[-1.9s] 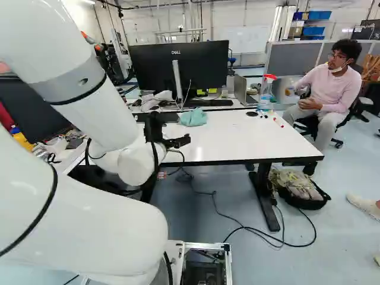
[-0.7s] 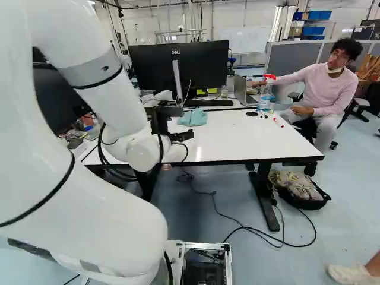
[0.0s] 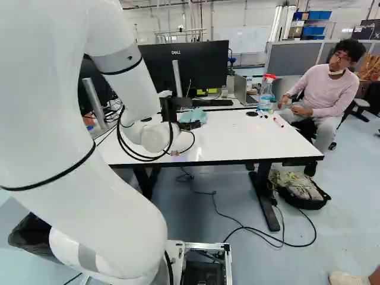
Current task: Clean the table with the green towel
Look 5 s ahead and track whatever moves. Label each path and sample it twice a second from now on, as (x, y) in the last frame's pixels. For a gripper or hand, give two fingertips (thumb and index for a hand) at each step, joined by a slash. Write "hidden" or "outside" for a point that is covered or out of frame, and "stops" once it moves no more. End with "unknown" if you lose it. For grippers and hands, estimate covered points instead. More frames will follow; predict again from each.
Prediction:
human hand on the left: (283, 103)/(280, 107) (291, 105)/(289, 109) stops
robot's right gripper: (175, 122)/(199, 123) (180, 113)/(203, 113) (183, 107)/(206, 108) (187, 108)/(208, 109) (188, 110)/(208, 111) (187, 114)/(206, 115) (185, 118)/(204, 118) (185, 118)/(204, 119) (188, 119)/(202, 119) (194, 119)/(197, 119) (192, 115)/(195, 115)

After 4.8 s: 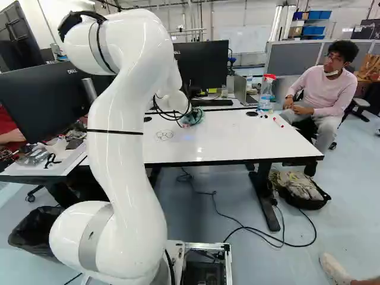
green towel: (191, 117) (186, 113) (179, 113) (175, 115) (173, 119) (172, 122) (171, 125) (170, 127) (170, 129) (169, 132) (169, 133)
robot's right gripper: (193, 117)/(197, 117) (187, 113)/(191, 113) (180, 112)/(184, 112) (176, 115)/(180, 115) (174, 119)/(178, 119) (172, 121)/(176, 121) (172, 122)/(176, 122) (169, 128)/(174, 128) (170, 133)/(174, 132) stops

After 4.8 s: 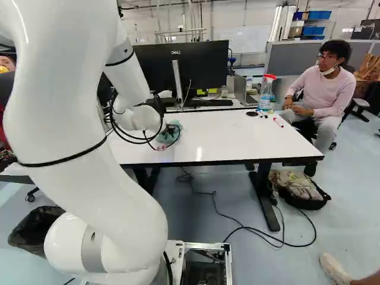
green towel: (169, 132) (169, 133) (170, 133) (170, 131) (167, 129) (159, 130) (155, 133) (155, 136) (157, 138) (165, 137) (170, 132)
robot's right gripper: (170, 133)/(174, 133) (170, 134)/(174, 134) (170, 135)/(174, 135) (173, 131)/(176, 131) (168, 129)/(172, 129) (160, 130)/(164, 129) (155, 134)/(160, 133) (153, 138)/(157, 138) (159, 140)/(163, 140) (167, 138)/(172, 138) (171, 134)/(176, 134)

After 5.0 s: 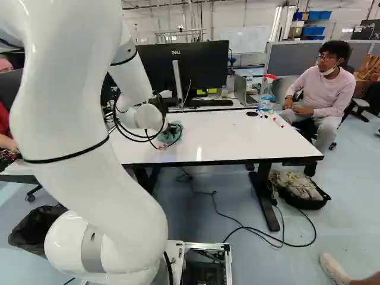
green towel: (170, 132) (166, 130) (158, 131) (159, 132) (162, 134) (166, 136) (169, 135) (167, 134) (164, 136) (161, 139) (159, 142)
robot's right gripper: (171, 134)/(176, 134) (167, 131)/(171, 130) (160, 131)/(164, 130) (155, 135)/(159, 134) (159, 137)/(164, 137) (168, 137)/(172, 137) (170, 136)/(174, 136) (168, 134)/(172, 134) (165, 135)/(169, 135) (162, 139)/(167, 138) (160, 143)/(164, 143)

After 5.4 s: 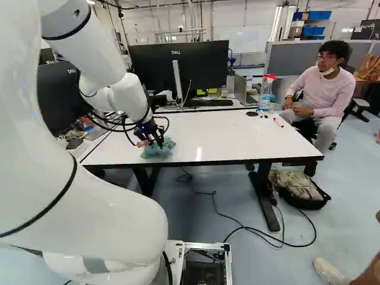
green towel: (158, 148) (158, 150) (159, 148) (160, 136) (161, 125) (160, 123) (159, 122) (160, 126) (160, 130) (160, 132) (160, 133)
robot's right gripper: (159, 150)/(164, 149) (159, 152)/(164, 151) (159, 151)/(164, 150) (161, 137)/(166, 137) (160, 125)/(164, 124) (159, 122)/(163, 122) (159, 122)/(164, 122) (160, 127)/(165, 126) (161, 131)/(165, 130) (161, 132)/(165, 132) (161, 136)/(166, 136)

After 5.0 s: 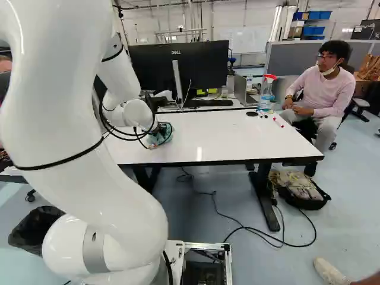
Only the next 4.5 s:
green towel: (160, 134) (160, 134) (160, 132) (162, 131) (167, 130) (168, 133) (164, 135) (164, 131) (170, 131) (168, 134)
robot's right gripper: (161, 136)/(166, 136) (161, 136)/(166, 136) (162, 136)/(166, 136) (163, 132)/(167, 132) (170, 132)/(174, 132) (170, 136)/(174, 136) (163, 137)/(167, 136) (165, 132)/(169, 132) (172, 132)/(176, 132) (168, 136)/(173, 136)

